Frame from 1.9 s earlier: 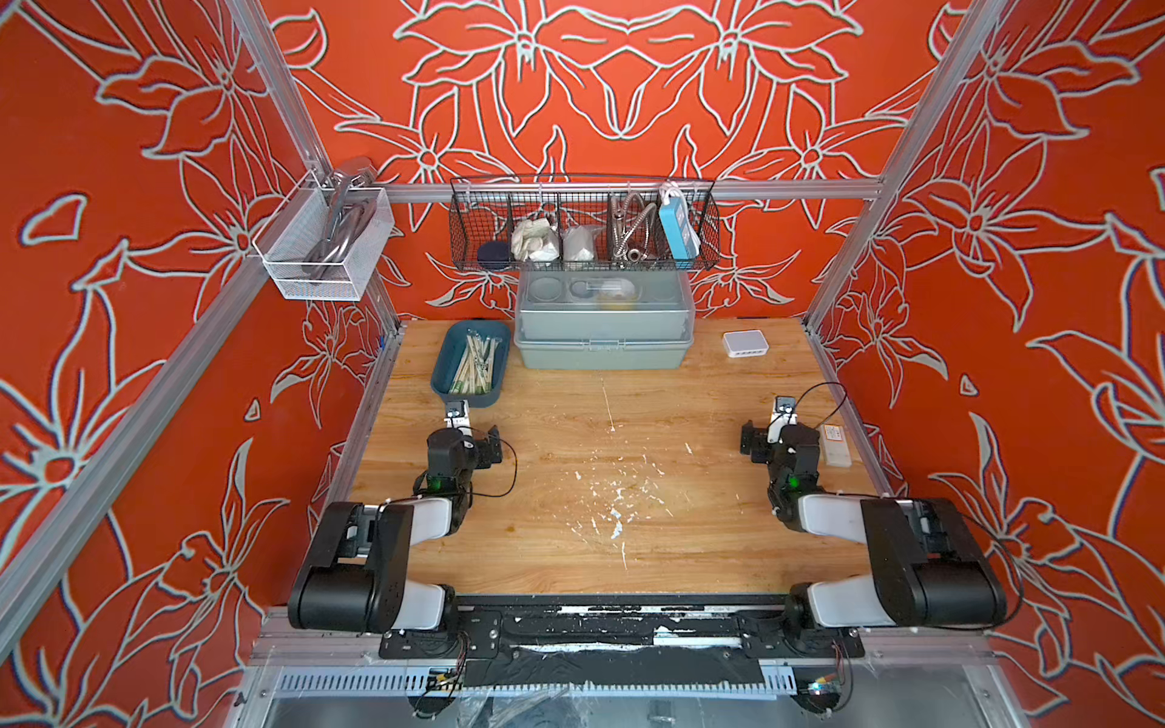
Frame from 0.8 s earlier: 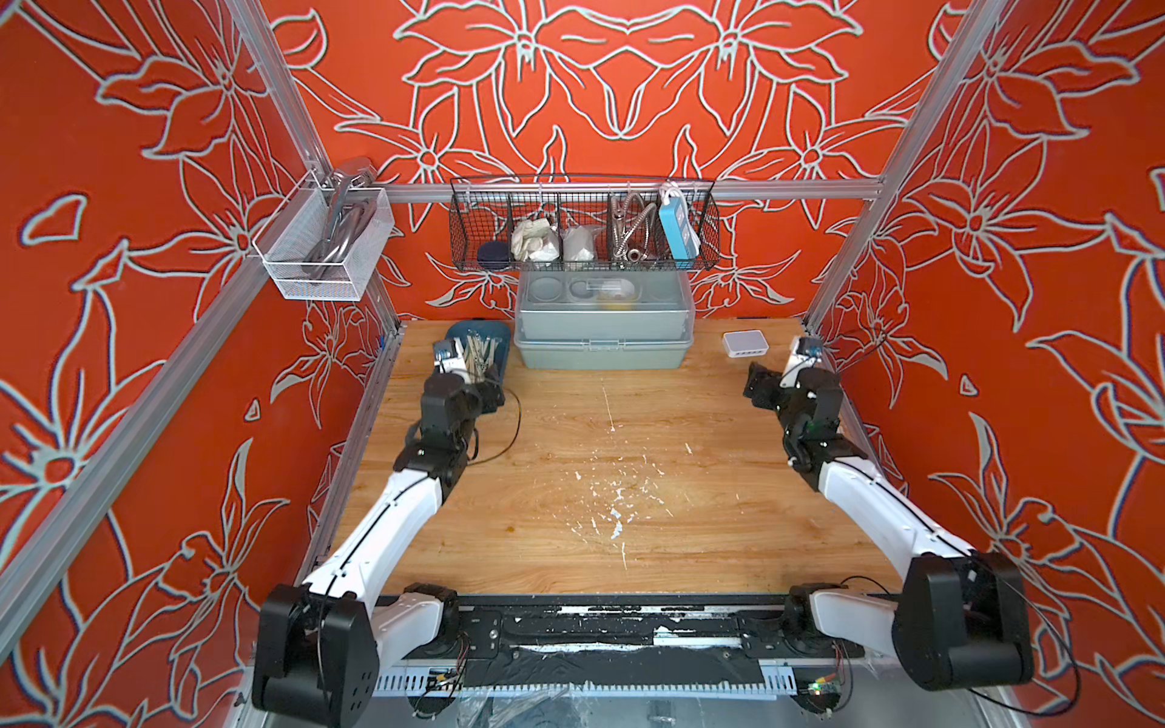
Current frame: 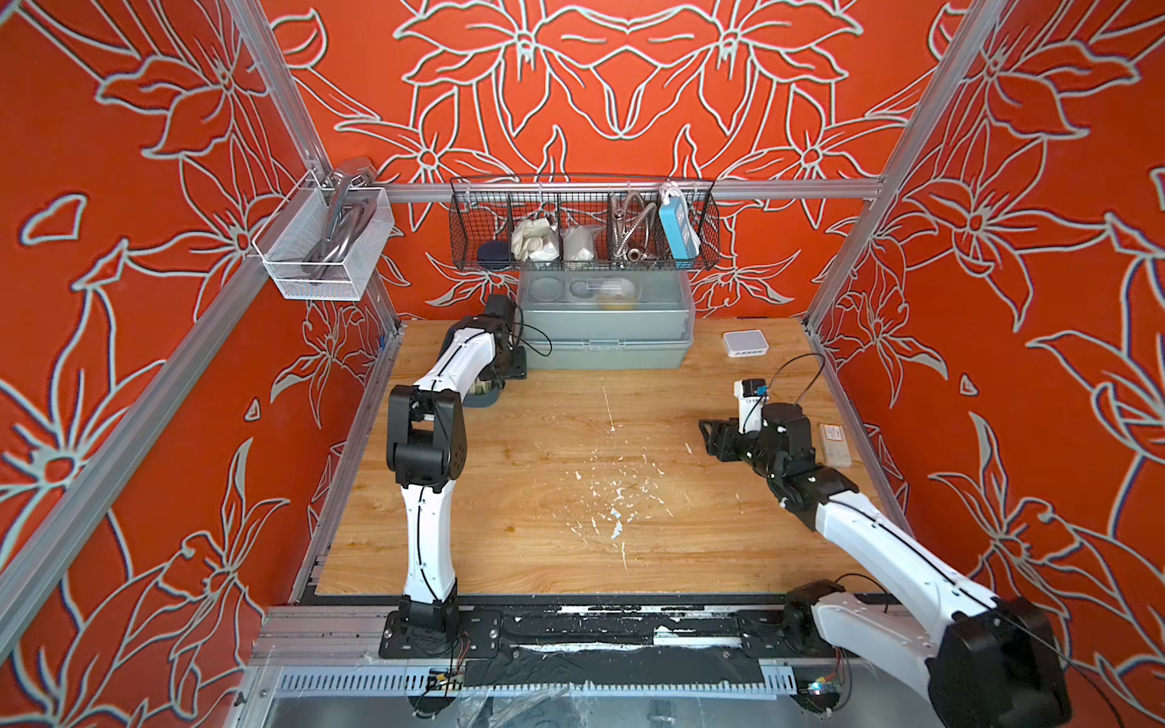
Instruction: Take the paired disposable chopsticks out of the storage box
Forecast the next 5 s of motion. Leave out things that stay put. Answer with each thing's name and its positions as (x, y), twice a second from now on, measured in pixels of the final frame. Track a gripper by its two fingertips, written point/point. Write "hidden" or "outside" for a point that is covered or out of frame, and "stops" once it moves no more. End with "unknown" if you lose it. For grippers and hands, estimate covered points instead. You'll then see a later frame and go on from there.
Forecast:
teal plastic storage box: (471, 360) (471, 360) (470, 364) (461, 379) (484, 430) (544, 455) (586, 451) (615, 447) stops
wrapped disposable chopstick pair: (477, 364) (477, 364) (475, 368) (464, 382) (486, 433) (544, 459) (587, 455) (617, 450) stops
wrapped disposable chopstick pair: hidden hidden hidden hidden (479, 433) (537, 459) (579, 455) (608, 450) stops
wrapped disposable chopstick pair: hidden hidden hidden hidden (481, 433) (539, 459) (580, 455) (610, 450) stops
robot's left gripper: (496, 375)/(521, 373) (494, 377)/(510, 377) (496, 382)/(501, 382) (492, 394)/(495, 394) (520, 444)/(524, 444) (582, 477)/(586, 477) (633, 477)/(637, 477) (651, 475)/(661, 475) (662, 471)/(675, 471) (646, 475)/(662, 475) (605, 437)/(636, 444)
robot's right gripper: (701, 422)/(730, 421) (700, 425)/(728, 425) (698, 426)/(726, 426) (697, 426)/(726, 426) (698, 423)/(727, 423) (711, 419)/(744, 421) (731, 422)/(767, 428) (733, 423)/(770, 430) (732, 426)/(769, 432) stops

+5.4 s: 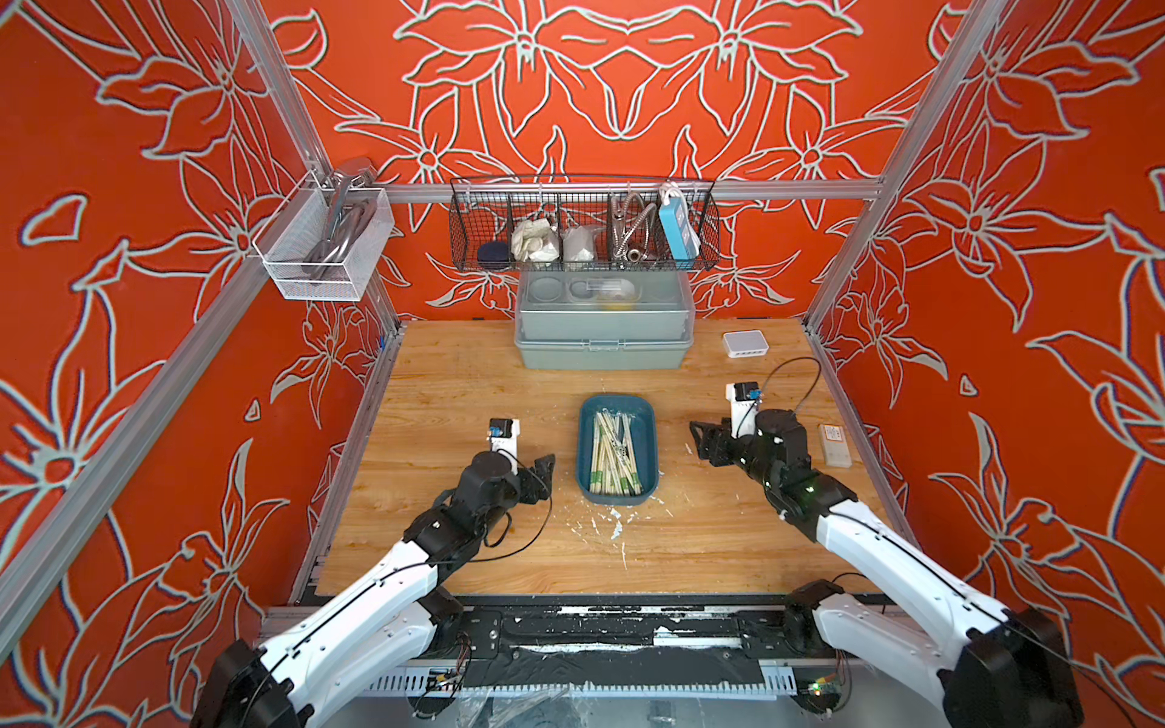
robot's right gripper: (691, 424)/(722, 421) (653, 417)/(675, 410) (626, 431)/(645, 423) (613, 432)/(629, 425) (606, 439)/(620, 433) (608, 440)/(615, 437) (609, 439)/(614, 437) (609, 428)/(614, 426) (609, 419)/(614, 419) (616, 423)/(621, 423) (613, 428)/(622, 428)

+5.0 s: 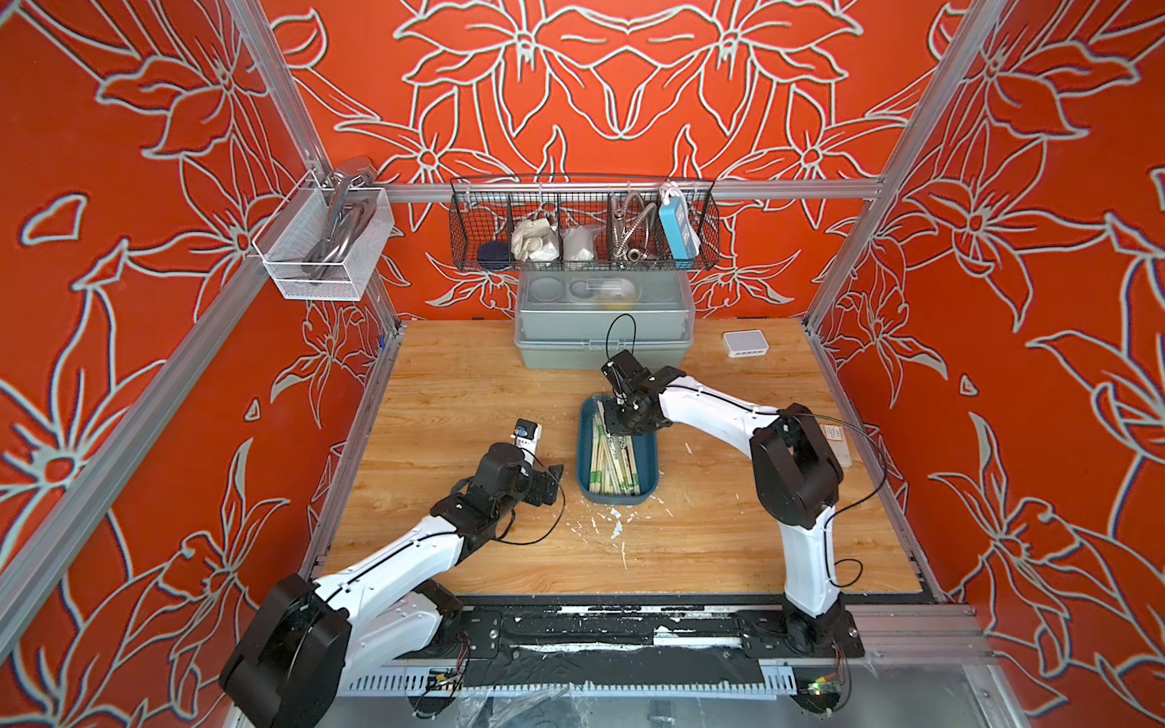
wrapped disposable chopstick pair: (621, 451) (621, 451) (621, 451) (621, 451) (621, 451) (619, 451) (621, 448) (644, 430) (679, 424) (675, 450) (673, 452)
robot's right gripper: (613, 428)/(622, 428) (615, 426)/(629, 425) (608, 424)/(623, 423) (607, 425)/(628, 422) (596, 432)/(616, 427) (602, 435)/(609, 433) (604, 432)/(608, 431) (608, 413)/(611, 412) (672, 413)/(676, 413) (671, 439)/(674, 439) (668, 444)/(672, 444)

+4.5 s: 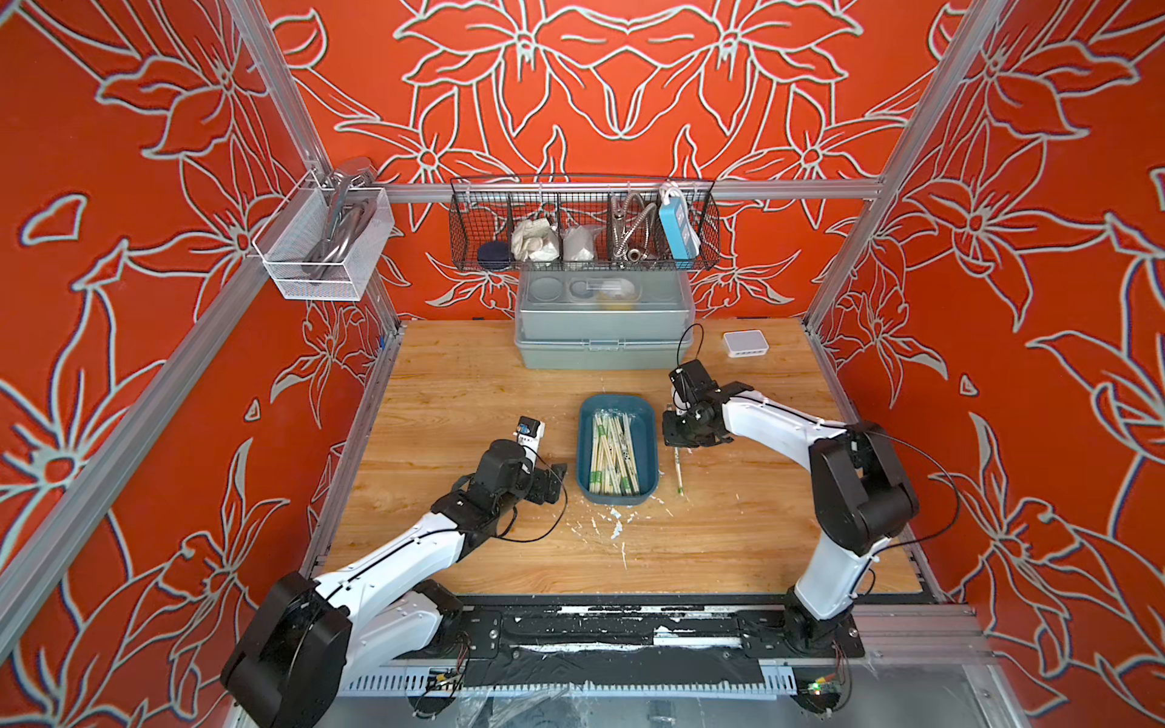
robot's left gripper: (526, 454)/(565, 467) (527, 454)/(565, 467) (527, 454)/(565, 467) (524, 458)/(560, 467) (571, 425)/(600, 427) (603, 441)/(622, 441) (602, 445)/(619, 446) (599, 448)/(612, 449) stops
robot's right gripper: (671, 439)/(674, 439) (668, 444)/(672, 444) (667, 442)/(676, 442) (666, 417)/(687, 418) (688, 458)/(712, 455) stops

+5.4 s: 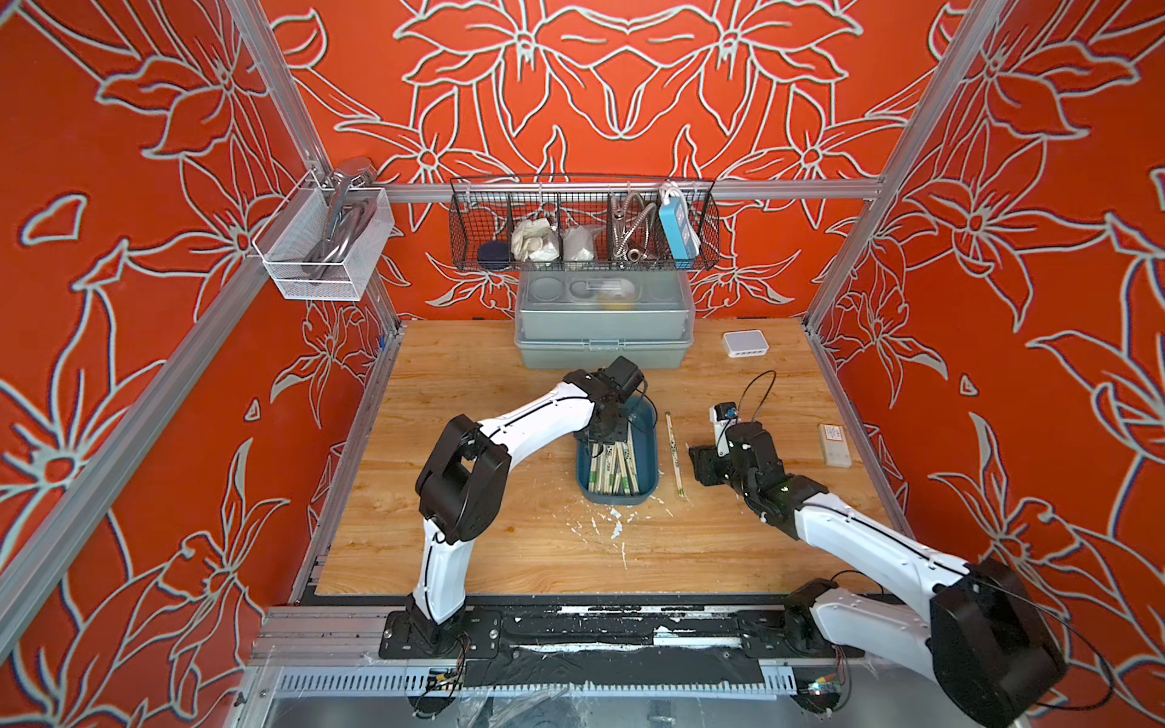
wrapped disposable chopstick pair: (606, 442) (577, 426) (555, 446) stops
robot's left gripper: (603, 435)/(608, 435) (576, 416)/(580, 415) (556, 436)/(559, 436) (558, 443)/(562, 443) (554, 443)/(565, 442) (543, 437)/(561, 436) (529, 457)/(557, 461) (531, 460)/(561, 474) stops
robot's right gripper: (690, 450)/(716, 448) (688, 447)/(719, 444) (687, 449)/(718, 445) (687, 449)/(718, 446) (686, 450)/(718, 447) (684, 450)/(715, 446) (637, 429)/(657, 423) (613, 435)/(630, 431) (599, 441)/(614, 438) stops

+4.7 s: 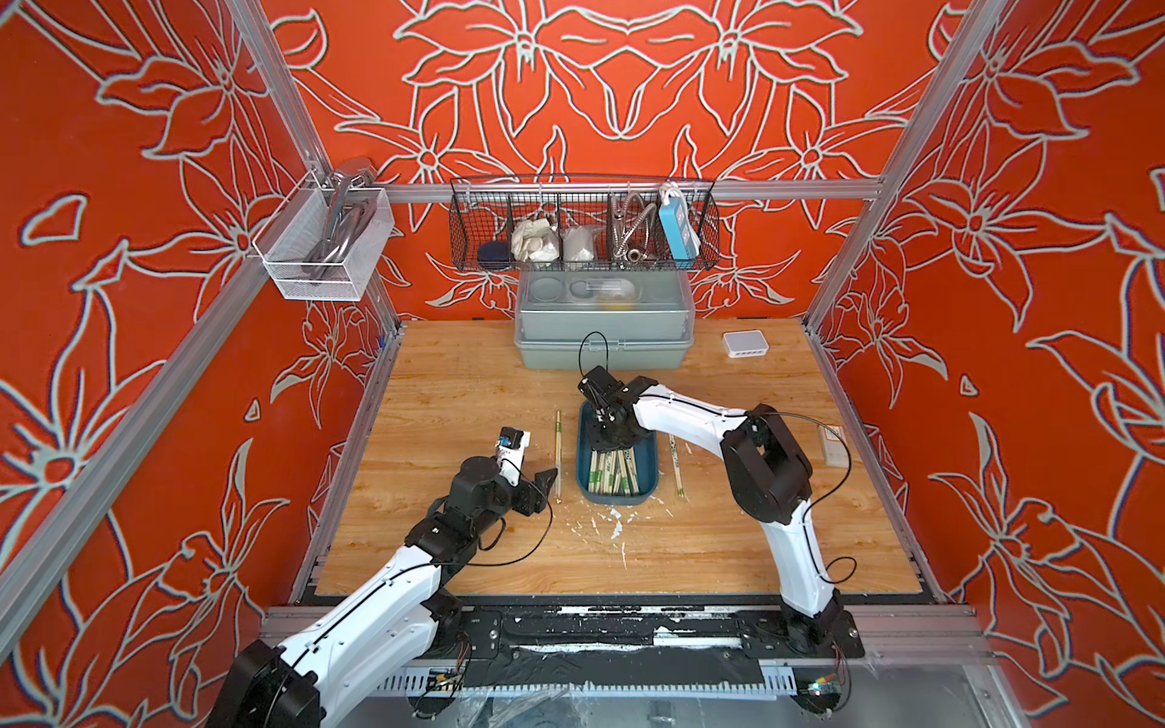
wrapped disposable chopstick pair: (612, 453) (610, 452) (610, 450) (613, 443) (634, 424) (658, 426) (683, 442) (694, 449) stops
robot's left gripper: (525, 459)/(556, 472) (525, 459)/(556, 471) (525, 459)/(556, 472) (523, 458)/(556, 470) (526, 460)/(559, 473) (526, 459)/(559, 472) (526, 459)/(559, 472) (526, 459)/(559, 472) (526, 459)/(559, 472) (525, 460)/(558, 472) (552, 428)/(582, 435)
robot's right gripper: (598, 447)/(610, 445) (601, 446)/(608, 445) (602, 445)/(607, 445) (603, 436)/(607, 436) (616, 416)/(621, 416) (688, 422)/(693, 423) (691, 438)/(696, 438) (690, 442)/(695, 442) (687, 441)/(697, 441) (686, 434)/(703, 434) (691, 444)/(715, 444)

